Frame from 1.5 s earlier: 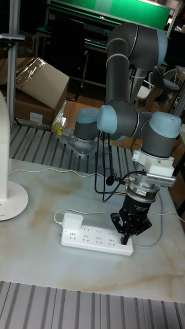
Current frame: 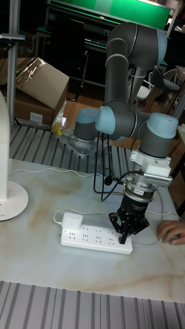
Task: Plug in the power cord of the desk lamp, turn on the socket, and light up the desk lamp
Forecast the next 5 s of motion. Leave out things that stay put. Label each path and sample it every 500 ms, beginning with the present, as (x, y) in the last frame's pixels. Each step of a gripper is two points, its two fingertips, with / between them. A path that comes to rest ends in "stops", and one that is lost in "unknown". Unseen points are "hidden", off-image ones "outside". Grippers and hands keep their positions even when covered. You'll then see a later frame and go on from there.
black robot gripper: (120, 242)/(123, 243) (124, 239)/(126, 240) (130, 236)/(133, 237) (129, 236)/(138, 237) (123, 235)/(145, 238) (122, 237)/(148, 240) (123, 239)/(148, 244) (122, 240)/(147, 245) (122, 240)/(146, 247) (121, 240)/(145, 246) (121, 239)/(144, 246)

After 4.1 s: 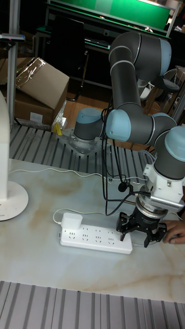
black robot gripper: (122, 240)/(146, 247) (121, 240)/(145, 246) (121, 239)/(143, 246) (121, 240)/(142, 247) (121, 240)/(141, 247) (121, 240)/(141, 248) (122, 241)/(141, 249) (122, 240)/(143, 247) (123, 239)/(145, 245) (124, 239)/(146, 245) (124, 240)/(144, 246)

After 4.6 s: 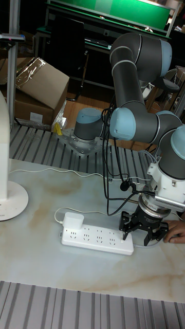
black robot gripper: (124, 239)/(146, 245) (123, 240)/(144, 247) (123, 241)/(142, 248) (122, 242)/(141, 250) (123, 242)/(141, 249) (122, 242)/(141, 247) (120, 241)/(140, 246) (116, 240)/(135, 244) (110, 238)/(129, 241) (106, 238)/(124, 240) (104, 239)/(122, 241)

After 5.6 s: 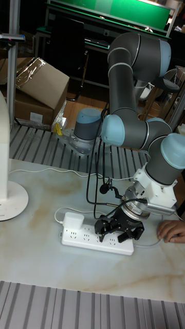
black robot gripper: (101, 241)/(120, 241) (108, 239)/(121, 239) (115, 236)/(122, 237) (120, 234)/(123, 235) (122, 234)/(125, 235) (122, 234)/(125, 234) (122, 233)/(125, 234) (122, 229)/(125, 230) (123, 228)/(126, 229) (124, 229)/(126, 230) (124, 230)/(126, 231)

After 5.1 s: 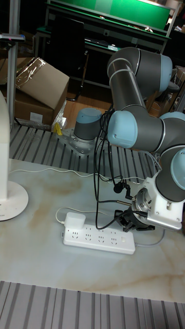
black robot gripper: (124, 231)/(126, 232) (125, 233)/(127, 234) (124, 237)/(126, 238) (124, 238)/(126, 239) (123, 239)/(126, 239) (123, 239)/(125, 240) (123, 239)/(125, 240) (124, 241)/(126, 242) (125, 241)/(127, 242) (124, 240)/(126, 241) (123, 239)/(125, 240)

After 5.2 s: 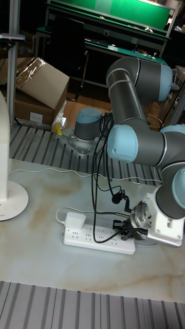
black robot gripper: (122, 239)/(125, 240) (124, 237)/(126, 238) (126, 236)/(128, 237) (127, 234)/(129, 235) (125, 231)/(127, 232) (123, 228)/(125, 229) (116, 223)/(118, 224) (102, 215)/(105, 216) (92, 209)/(95, 210) (88, 206)/(90, 207) (85, 204)/(87, 205)

